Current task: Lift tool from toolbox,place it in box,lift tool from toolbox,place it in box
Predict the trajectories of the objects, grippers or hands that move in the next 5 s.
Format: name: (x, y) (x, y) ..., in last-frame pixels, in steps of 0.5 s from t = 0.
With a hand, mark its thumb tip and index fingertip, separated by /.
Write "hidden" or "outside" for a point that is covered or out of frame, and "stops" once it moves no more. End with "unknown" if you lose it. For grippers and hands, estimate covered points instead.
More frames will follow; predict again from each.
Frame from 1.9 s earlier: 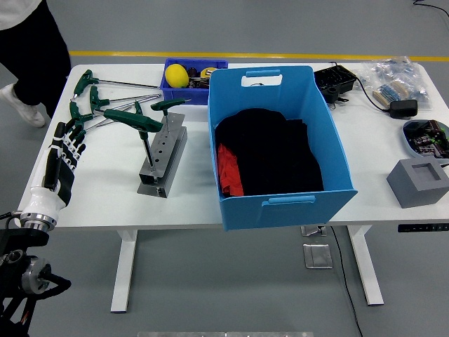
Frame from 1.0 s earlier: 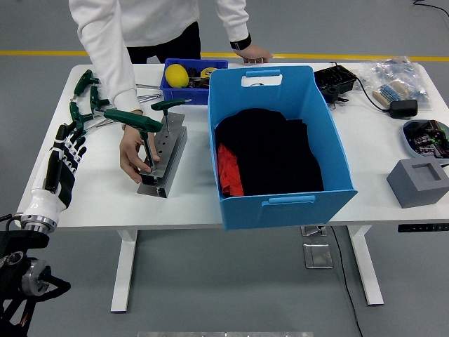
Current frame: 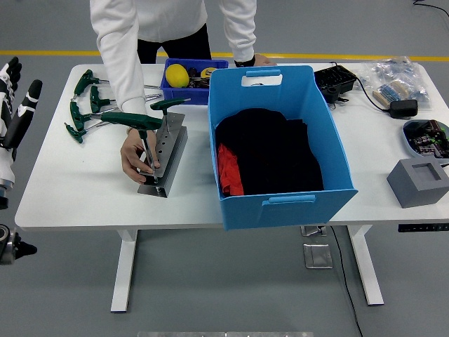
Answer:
large green T-handle hex key: (138, 136) (138, 136) (138, 136) (138, 135) (138, 135) (138, 135) (137, 134) (139, 129) (139, 120) (137, 104) (149, 67)
white and black robot hand: (38, 81)/(16, 58) (141, 132)/(143, 61) (147, 152)/(158, 95) (151, 156)/(148, 114) (154, 155)/(141, 117) (157, 150)/(137, 119) (159, 147)/(135, 119) (158, 140)/(136, 110) (155, 124)/(136, 98) (152, 107)/(133, 80) (165, 72)/(144, 39)
human hand on the left: (159, 166)/(153, 173) (159, 166)/(153, 173) (159, 166)/(152, 173) (159, 166)/(152, 173) (159, 166)/(152, 173) (159, 166)/(152, 172) (159, 166)/(151, 171) (157, 165)/(146, 173) (154, 155)/(141, 170) (170, 124)/(156, 138) (176, 125)/(167, 130)

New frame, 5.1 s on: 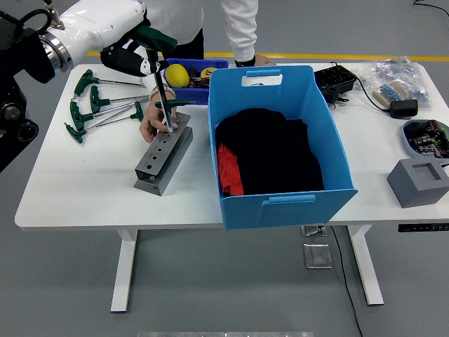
large green T-handle hex key: (152, 59) (241, 69) (277, 117) (274, 135) (274, 150) (285, 178) stops
white and black robot hand: (168, 64)/(147, 29) (259, 77)/(242, 36) (288, 126)/(282, 88) (288, 145)/(285, 109) (295, 161)/(295, 125) (305, 130)/(309, 90) (279, 131)/(288, 88) (228, 124)/(232, 85) (200, 135)/(202, 102) (192, 145)/(192, 117) (180, 148)/(181, 123)

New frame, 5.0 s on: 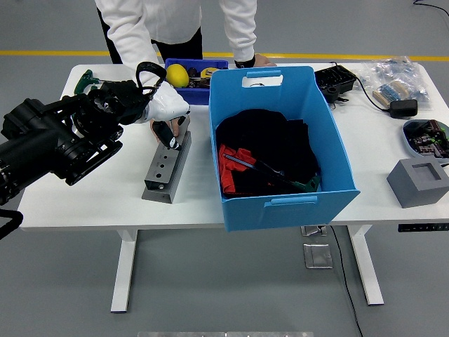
small green T-handle hex key: (169, 116) (170, 117) (169, 119) (166, 120) (166, 124) (169, 126) (172, 125) (176, 121) (177, 116) (183, 110) (184, 105)
gray metal tool rack: (167, 160) (168, 161) (168, 162) (165, 163) (160, 167) (160, 171) (163, 173) (169, 173) (170, 173) (179, 173) (179, 173)
white and black robot hand: (180, 148)/(181, 123) (178, 149)/(177, 125) (176, 151)/(174, 126) (173, 151)/(168, 127) (174, 154)/(166, 130) (179, 156)/(170, 132) (181, 152)/(173, 129) (187, 143)/(177, 122) (192, 136)/(179, 116) (201, 127)/(184, 107) (203, 118)/(186, 97)
human hand on the left: (177, 135)/(168, 139) (177, 136)/(169, 140) (176, 138)/(169, 140) (177, 135)/(169, 141) (181, 124)/(170, 140) (183, 117)/(172, 136) (184, 113)/(178, 133) (188, 107)/(183, 132) (170, 79)/(152, 93) (67, 18)/(55, 22) (52, 1)/(47, 6)
human hand on the right: (247, 67)/(269, 67) (247, 67)/(269, 67) (247, 67)/(269, 67) (247, 67)/(269, 67) (247, 67)/(269, 67) (247, 67)/(269, 67) (246, 63)/(269, 67) (252, 27)/(266, 35) (246, 18)/(253, 29) (246, 47)/(251, 51) (181, 13)/(186, 22)

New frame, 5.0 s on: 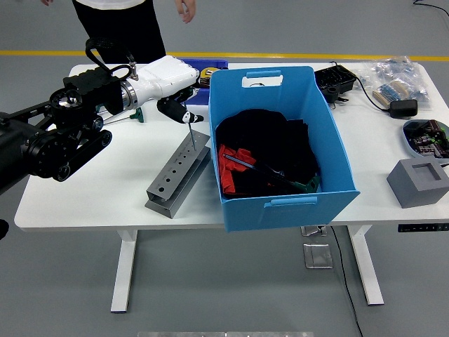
small green T-handle hex key: (184, 105) (191, 92) (230, 89) (247, 114) (259, 148) (264, 162) stops
white and black robot hand: (203, 118)/(186, 97) (213, 104)/(196, 81) (252, 101)/(234, 76) (262, 128)/(254, 103) (259, 148)/(261, 116) (255, 148)/(259, 111) (245, 112)/(242, 77) (182, 81)/(171, 64) (133, 88)/(126, 80) (110, 122)/(104, 116) (94, 134)/(90, 124)
human hand on the right: (181, 13)/(186, 22) (114, 13)/(122, 20) outside outside outside outside outside outside outside outside outside

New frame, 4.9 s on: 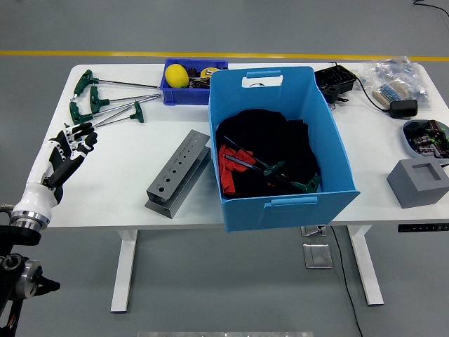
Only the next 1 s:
white and black robot hand: (95, 134)/(91, 124) (87, 133)/(84, 125) (87, 131)/(95, 124)

